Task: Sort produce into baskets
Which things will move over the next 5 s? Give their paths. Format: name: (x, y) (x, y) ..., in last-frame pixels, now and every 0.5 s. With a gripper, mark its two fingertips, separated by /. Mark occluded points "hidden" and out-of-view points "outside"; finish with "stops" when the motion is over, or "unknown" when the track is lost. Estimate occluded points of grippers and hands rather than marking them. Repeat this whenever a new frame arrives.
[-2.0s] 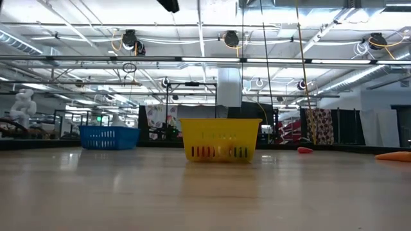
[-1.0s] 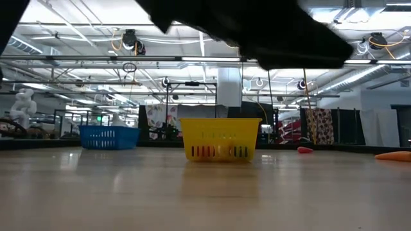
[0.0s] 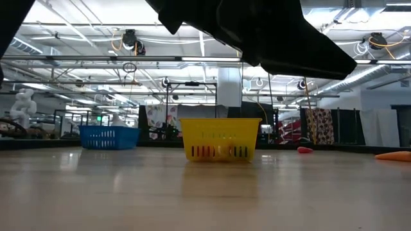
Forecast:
orange toy carrot: hidden hidden (408, 103) (395, 43) (398, 35) (390, 41) (382, 50) (283, 69) (211, 110) (217, 119) hidden
robot's left gripper: (346, 76)/(351, 70) (341, 84)/(343, 78) (380, 30)/(378, 33) (387, 26)/(377, 38) (378, 39)/(367, 52) (373, 46)/(364, 57) (362, 60)/(361, 61) (275, 78)/(275, 79) (210, 108)/(210, 108) (212, 119)/(214, 118) (213, 104)/(217, 103)
robot's right gripper: outside outside outside outside outside/(410, 47) (395, 50)/(393, 55) (393, 53)/(390, 65) outside/(408, 78) outside outside outside/(405, 65)

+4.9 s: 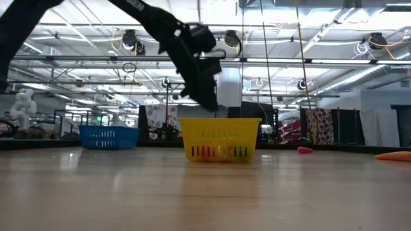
red toy chili pepper: (304, 150) (304, 150) (304, 150) (304, 150) (306, 150) (296, 150) stops
robot's left gripper: (212, 113)/(217, 111) (195, 83)/(197, 81) (185, 52)/(184, 45) (183, 51)/(181, 45) (179, 59)/(177, 54) (182, 52)/(179, 46) (184, 49)/(181, 42) (184, 47)/(182, 41) (186, 45)/(184, 39) (186, 45)/(185, 38) (190, 42)/(190, 35)
robot's right gripper: outside (336, 67)/(345, 66) (298, 94)/(309, 93) (291, 131)/(307, 127) (299, 145)/(313, 140) (299, 152)/(314, 149) (285, 150)/(301, 150) (282, 150)/(297, 150) (284, 137)/(293, 134) (290, 145)/(289, 141) (295, 154)/(293, 152)

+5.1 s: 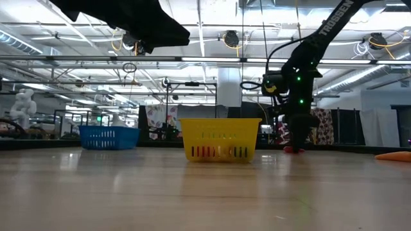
red toy chili pepper: (293, 150) (287, 130) (263, 83) (258, 71) (252, 58) (246, 66) (241, 74) (230, 91) (218, 110) hidden hidden
robot's left gripper: (190, 43)/(190, 36) (191, 43)/(191, 37) (224, 46)/(219, 45) (249, 49)/(244, 56) (252, 53)/(246, 64) (250, 58)/(247, 63) (245, 68)/(245, 69) (232, 91)/(232, 92) (213, 112)/(214, 112) (209, 112)/(212, 113) (204, 91)/(207, 91)
robot's right gripper: (295, 154)/(294, 153) (288, 133)/(288, 133) (261, 81)/(260, 82) (262, 69)/(261, 70) (249, 61)/(249, 62) (249, 61)/(249, 62) (246, 75)/(244, 83) (275, 105)/(273, 112) (280, 52)/(279, 60) (311, 35)/(307, 48) (364, 95)/(368, 97)

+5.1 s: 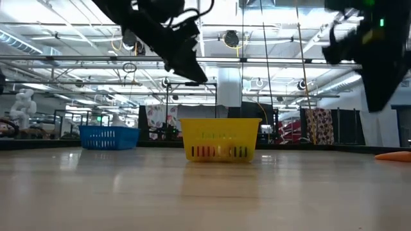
orange toy carrot: (397, 157) (397, 157) (399, 157) (379, 150) (278, 94) (254, 69) (253, 66) (253, 65) (248, 72) (236, 84) (217, 103)
robot's left gripper: (203, 84)/(207, 83) (208, 78)/(211, 77) (206, 80)/(209, 78) (207, 79)/(209, 78) (215, 76)/(214, 72) (235, 50)/(236, 44) (246, 52)/(248, 45) (250, 57)/(252, 52) (251, 55)/(251, 55) (235, 77)/(235, 77) (211, 101)/(211, 101)
robot's right gripper: (374, 110)/(378, 109) (385, 142)/(391, 137) (402, 164)/(406, 160) (380, 154)/(380, 154) (267, 90)/(267, 92) (248, 68)/(249, 70) (248, 66)/(248, 68) (246, 63)/(246, 65) (246, 63)/(247, 67) (272, 80)/(271, 92) (276, 80)/(274, 92)

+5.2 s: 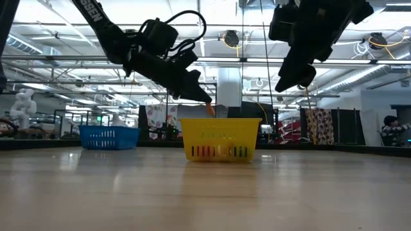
small red toy produce: hidden hidden hidden hidden hidden hidden hidden (127, 104) (161, 103) (218, 100) hidden
robot's left gripper: (210, 101)/(211, 101) (206, 101)/(209, 100) (115, 29)/(106, 18) outside outside outside outside (39, 129)/(35, 130) (187, 98)/(185, 99) (220, 101)/(221, 100) (217, 113)/(221, 111)
robot's right gripper: (280, 78)/(277, 91) (288, 65)/(283, 83) outside/(304, 15) outside outside outside outside outside (296, 11)/(265, 47) (301, 68)/(279, 85) (307, 73)/(286, 91)

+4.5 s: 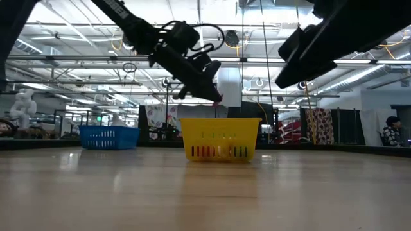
robot's left gripper: (220, 101)/(221, 100) (217, 113)/(221, 111) (223, 79)/(227, 74) (207, 27)/(206, 19) (203, 21)/(199, 11) (203, 23)/(198, 15) (203, 23)/(198, 15) (198, 29)/(192, 23) (197, 31)/(191, 25) (197, 31)/(192, 25) (199, 35)/(193, 29)
robot's right gripper: (301, 68)/(279, 85) (307, 73)/(286, 91) outside outside outside outside outside outside outside outside outside

